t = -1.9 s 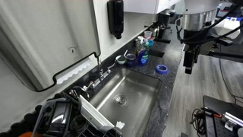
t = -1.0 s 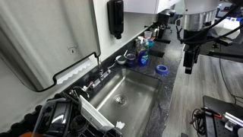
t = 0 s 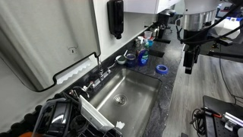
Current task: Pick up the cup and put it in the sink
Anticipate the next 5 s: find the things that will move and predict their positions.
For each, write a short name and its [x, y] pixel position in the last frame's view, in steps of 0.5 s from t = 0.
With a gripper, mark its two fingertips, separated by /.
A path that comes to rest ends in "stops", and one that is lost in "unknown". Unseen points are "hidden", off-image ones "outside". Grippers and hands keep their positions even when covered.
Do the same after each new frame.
gripper: [193, 62]/[188, 72] [193, 62]/[188, 72] [193, 62]/[187, 72] [179, 63]/[173, 72] [167, 63]/[161, 71] [162, 56]/[156, 64] [160, 52]/[153, 60] [160, 52]/[152, 60] [156, 55]/[148, 61] [154, 52]/[145, 58] [156, 51]/[147, 56]

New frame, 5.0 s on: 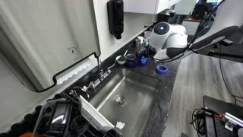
gripper: [156, 51]/[147, 56] [156, 52]/[147, 56] [151, 56]/[142, 61] [146, 60]/[140, 67] [146, 60]/[140, 67] [143, 59]/[137, 66] [141, 58]/[135, 65] [142, 57]/[136, 63] [140, 57]/[134, 63] stops

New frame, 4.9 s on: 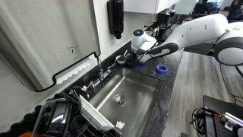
dark blue mug: [131, 60] [131, 60] [131, 60] [129, 61] [127, 62] [127, 62] [129, 65] [131, 73] [133, 80] [131, 84] [128, 87]
gripper: [139, 57]/[133, 63] [138, 59]/[133, 64] [137, 61]/[135, 64] [135, 63]/[134, 64] [133, 65]/[132, 66] [133, 64]/[132, 65] [136, 66]/[135, 67] [140, 73]/[139, 74] [141, 80]/[140, 81] [140, 84]/[139, 86] [136, 86]/[135, 87]

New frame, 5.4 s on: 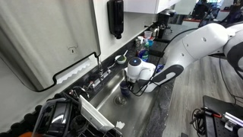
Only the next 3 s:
gripper: [133, 87]/[132, 88] [132, 88]/[132, 89] [131, 85]/[130, 90] [131, 80]/[128, 88] [137, 75]/[133, 83] [150, 71]/[145, 80] [161, 71]/[157, 81]

